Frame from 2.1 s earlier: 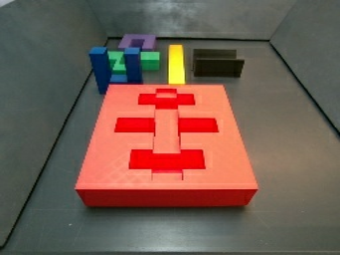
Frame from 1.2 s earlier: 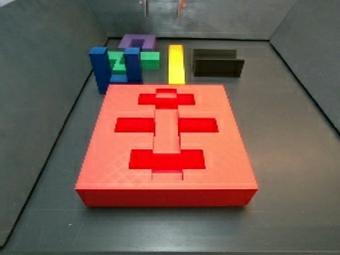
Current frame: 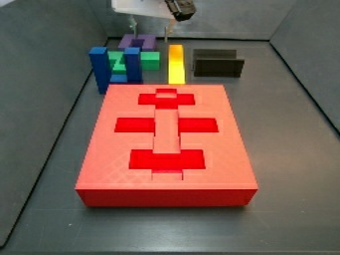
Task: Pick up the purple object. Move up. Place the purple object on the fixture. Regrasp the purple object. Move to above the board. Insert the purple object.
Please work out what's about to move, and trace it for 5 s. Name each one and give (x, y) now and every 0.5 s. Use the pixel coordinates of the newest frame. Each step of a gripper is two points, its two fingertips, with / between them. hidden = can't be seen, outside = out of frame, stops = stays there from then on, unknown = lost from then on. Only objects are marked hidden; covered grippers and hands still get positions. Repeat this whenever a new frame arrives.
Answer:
purple U-shaped block: (138, 45) (138, 45) (138, 45) (138, 45) (138, 44) (140, 44) (141, 43) (141, 36) (144, 22) (153, 9) hidden
gripper: (165, 41)/(137, 38) (161, 48)/(134, 45) (163, 49)/(136, 46) (162, 55)/(135, 52) (154, 55)/(142, 53) (157, 54)/(145, 53) (158, 54)/(145, 53) (159, 52)/(146, 51) (158, 37)/(145, 36) (169, 23)/(155, 22) outside

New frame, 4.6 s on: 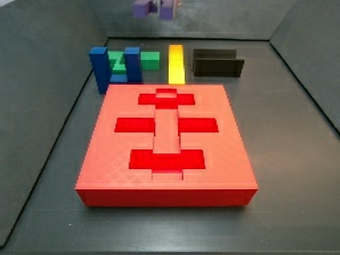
purple U-shaped block: (155, 7) hidden hidden (194, 8) (206, 21) (215, 35) (221, 47) (222, 52) (221, 54) stops
gripper: (173, 18)/(159, 17) outside outside (218, 13)/(202, 12) (231, 19)/(214, 20) (240, 35)/(224, 36) (249, 46)/(233, 48) (248, 50)/(232, 52) (246, 51)/(232, 52) (262, 37)/(227, 38) (277, 25)/(241, 25)

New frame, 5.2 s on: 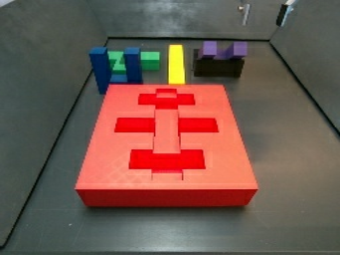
purple U-shaped block: (221, 55) (221, 55) (221, 55) (221, 55) (221, 55) (221, 55) (221, 55) (221, 55) (222, 52) (223, 51) (228, 44)
gripper: (279, 24)/(244, 24) (289, 21)/(252, 24) (285, 24)/(247, 28) (272, 29)/(236, 32) (262, 40)/(228, 42) (258, 44)/(225, 46) (256, 48)/(223, 50) (248, 51)/(228, 52) (247, 48)/(232, 49) stops

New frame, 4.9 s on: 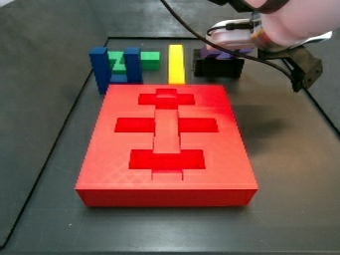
purple U-shaped block: (225, 52) (237, 15) hidden hidden hidden hidden (139, 0) (156, 59) (169, 108) (170, 127) (168, 136)
gripper: (249, 48)/(234, 49) (261, 12)/(244, 13) outside outside outside outside outside (218, 30)/(181, 30) (220, 97)/(185, 99) (215, 118)/(182, 118) (212, 120)/(181, 121)

